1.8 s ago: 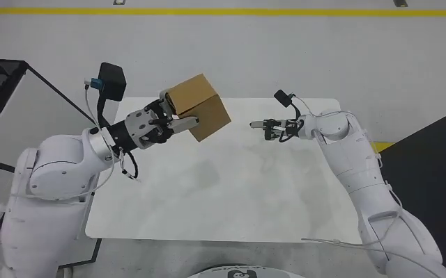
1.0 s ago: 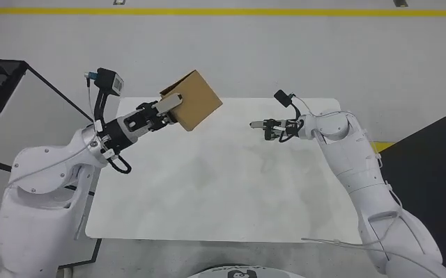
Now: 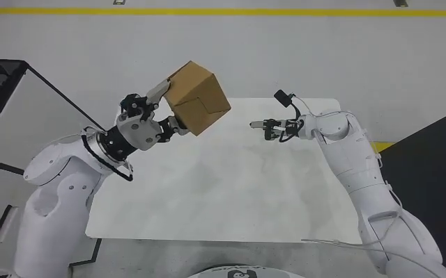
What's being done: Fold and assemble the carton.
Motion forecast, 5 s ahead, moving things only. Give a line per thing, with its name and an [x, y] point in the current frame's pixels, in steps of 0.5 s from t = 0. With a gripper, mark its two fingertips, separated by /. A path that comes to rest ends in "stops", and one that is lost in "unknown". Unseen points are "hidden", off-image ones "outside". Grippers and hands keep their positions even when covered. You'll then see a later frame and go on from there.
brown cardboard carton: [196, 98] [185, 88] [173, 78] [185, 88] [200, 101] [199, 101] [202, 111] [205, 121] [212, 128] [217, 141] [219, 152]
robot's left gripper: [195, 115]/[173, 84] [191, 108]/[159, 69] [186, 104]/[151, 63] [198, 108]/[169, 71] [198, 113]/[185, 91] [185, 103]/[191, 97] [188, 109]/[203, 119] [188, 105]/[203, 129] [202, 113]/[212, 147] [207, 120]/[215, 154] [214, 141]/[217, 172]

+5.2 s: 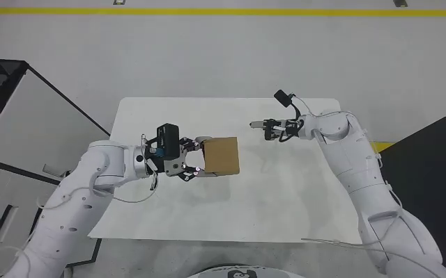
brown cardboard carton: [220, 156] [220, 169] [221, 172] [220, 175] stops
robot's left gripper: [214, 141]/[217, 172] [215, 159]/[217, 186] [215, 158]/[217, 185] [215, 163]/[218, 187] [215, 163]/[219, 186] [216, 167]/[219, 189] [217, 166]/[219, 188] [217, 167]/[219, 188] [217, 166]/[219, 190] [207, 157]/[211, 193] [196, 151]/[199, 191]

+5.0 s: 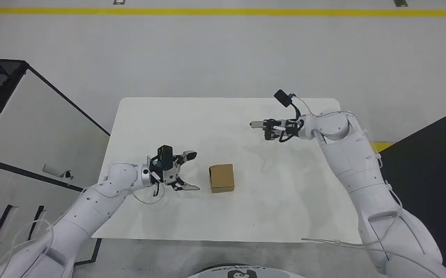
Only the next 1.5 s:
robot's left gripper: [196, 151]/[199, 191] [179, 149]/[183, 191] [174, 148]/[178, 190] [174, 148]/[178, 190]

